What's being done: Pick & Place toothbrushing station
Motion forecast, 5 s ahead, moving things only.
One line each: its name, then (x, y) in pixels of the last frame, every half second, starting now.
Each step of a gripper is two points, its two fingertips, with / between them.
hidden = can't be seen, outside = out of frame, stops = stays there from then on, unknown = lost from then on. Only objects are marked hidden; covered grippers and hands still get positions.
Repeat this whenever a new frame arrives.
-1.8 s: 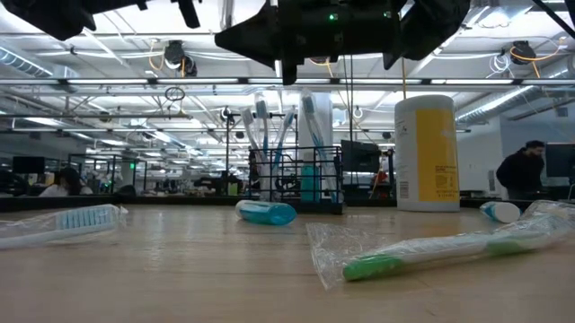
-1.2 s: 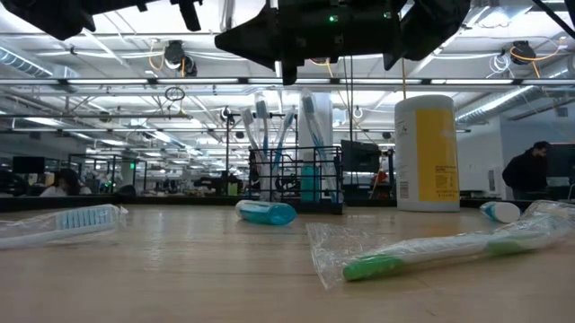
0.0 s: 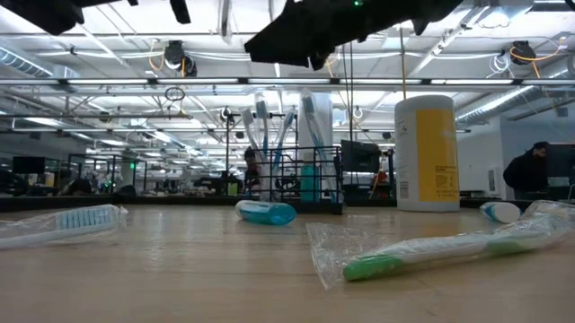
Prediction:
wrapped grey toothbrush: (226, 5) (246, 44) (266, 82) (269, 111) (263, 133) (263, 141) (263, 148) stops
robot's left gripper: outside outside (270, 55)/(270, 55) (274, 89)/(274, 89) (266, 109)/(266, 109) (267, 122)/(267, 122) (265, 135)/(265, 135) (260, 137)/(266, 138) (246, 83)/(258, 82) (258, 78)/(260, 65) (241, 127)/(227, 127)
robot's right gripper: (245, 46)/(252, 55) (292, 18)/(294, 31) (302, 28)/(305, 38) (301, 32)/(305, 41) stops

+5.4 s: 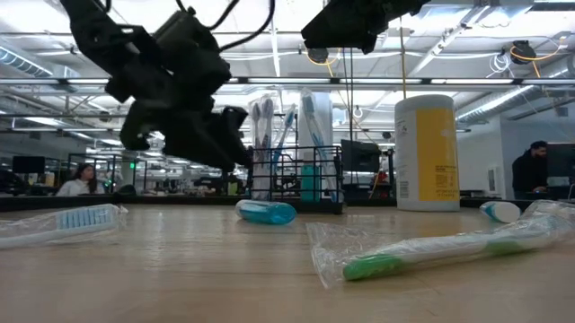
small blue mouthwash bottle: (267, 213) (268, 213) (271, 209) (277, 191) (273, 142) (271, 98) (274, 109) (277, 125) (285, 125) (289, 159) (296, 174)
robot's left gripper: (249, 165)/(231, 169) (255, 197)/(236, 202) (252, 217)/(237, 220) (252, 209)/(240, 211) (243, 136)/(235, 142) (252, 75)/(245, 81) (271, 103)/(262, 108) (271, 107)/(262, 112) (281, 104)/(272, 109) (294, 134)/(284, 136) (303, 151)/(289, 154)
robot's right gripper: (302, 34)/(306, 43) (303, 35)/(306, 44) (303, 36)/(307, 45) (303, 37)/(307, 46) (324, 53)/(325, 61) (329, 61)/(331, 68) (360, 93)/(360, 98) (390, 138)/(388, 139) (375, 126)/(373, 128) (378, 120)/(373, 124) (377, 119)/(372, 124)

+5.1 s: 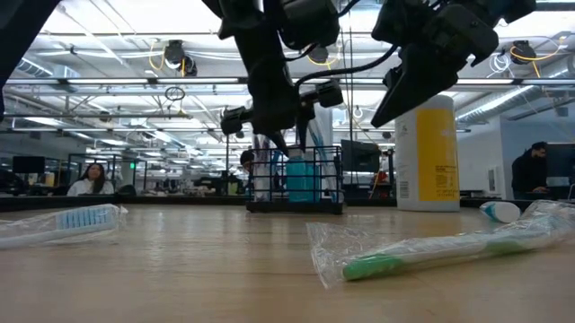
robot's left gripper: (304, 151)/(290, 155) (303, 149)/(288, 152) (312, 142)/(298, 147) (308, 129)/(294, 134) (285, 53)/(275, 64) (197, 26)/(197, 26) (162, 63)/(164, 62) (167, 114)/(167, 112) (158, 121)/(158, 120) stops
robot's right gripper: (377, 119)/(372, 124) (377, 119)/(372, 124) (377, 119)/(372, 124) (377, 119)/(372, 124) (376, 117)/(371, 123) (374, 116)/(374, 125) (464, 127)/(463, 142) outside outside outside outside

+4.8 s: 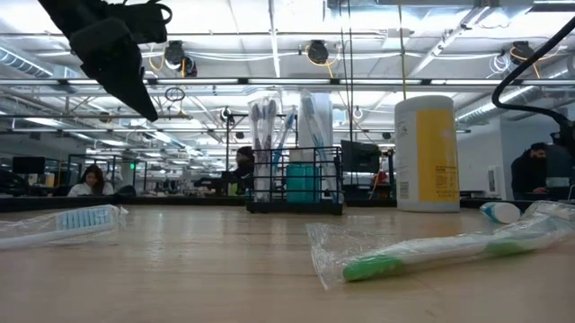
wrapped pale green toothbrush: hidden hidden (362, 52) (340, 89) (333, 91) (336, 106) (336, 132) (334, 145) stops
robot's left gripper: (158, 120)/(157, 118) (164, 116)/(163, 114) (169, 113)/(168, 110) (174, 108)/(173, 106) (174, 109)/(172, 106) (174, 109)/(172, 106) (175, 108)/(173, 105) (176, 106)/(175, 103) (176, 106)/(175, 103) (176, 106)/(175, 103) (184, 99)/(184, 95)
robot's right gripper: outside (528, 150)/(529, 151) (377, 43)/(377, 44) (338, 54)/(338, 54) (335, 65)/(336, 65) (336, 84)/(337, 85) (336, 104)/(337, 104) (333, 121)/(336, 121) (329, 116)/(339, 119) (313, 74)/(323, 83) (315, 21)/(322, 38)

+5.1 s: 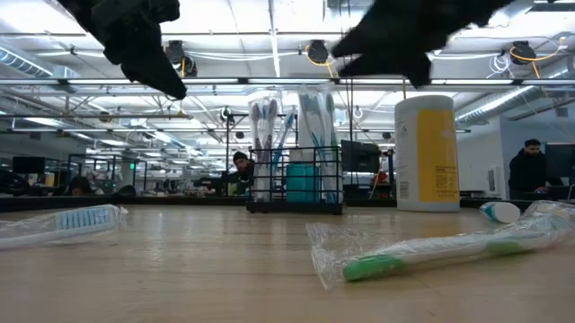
wrapped orange toothbrush: (562, 215) (559, 216) (556, 217) (553, 217) (474, 155) (396, 93) (332, 49) (331, 76) (329, 104) (330, 121) (332, 137)
robot's left gripper: (186, 97)/(186, 93) (188, 95)/(188, 91) (188, 96)/(188, 91) (188, 95)/(188, 91) (167, 94)/(161, 85) (170, 85)/(164, 76) (174, 80)/(168, 71) stops
robot's right gripper: (331, 50)/(337, 68) (564, 164)/outside (550, 219)/(573, 229) (551, 246)/(567, 252) (473, 187)/(474, 188) (349, 14)/(349, 14) (336, 18)/(336, 18) (326, 62)/(326, 62) (326, 69)/(326, 69) (329, 106)/(329, 106) (332, 117)/(332, 117)

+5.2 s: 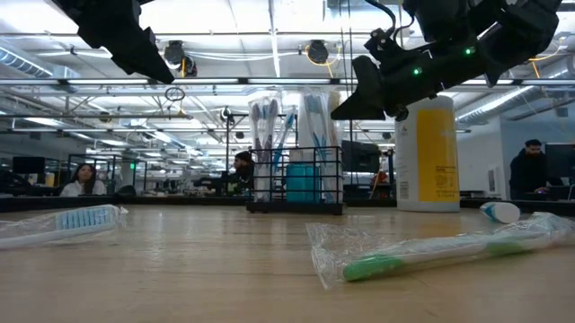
wrapped blue and white toothbrush: (36, 232) (36, 232) (36, 232) (36, 232) (27, 236) (36, 237) (65, 228) (100, 207) (180, 42) (238, 13) (277, 22)
robot's left gripper: (174, 81)/(167, 72) (174, 81)/(167, 72) (174, 78)/(170, 66) (149, 76)/(138, 53) (45, 212)/(23, 200) (57, 257)/(30, 259) (109, 239)/(91, 248) (142, 224)/(140, 225) (224, 9)/(224, 9) outside outside
robot's right gripper: (333, 119)/(333, 119) (328, 114)/(335, 116) (336, 85)/(343, 90) (336, 71)/(342, 76) (336, 60)/(342, 69) (338, 52)/(342, 61) stops

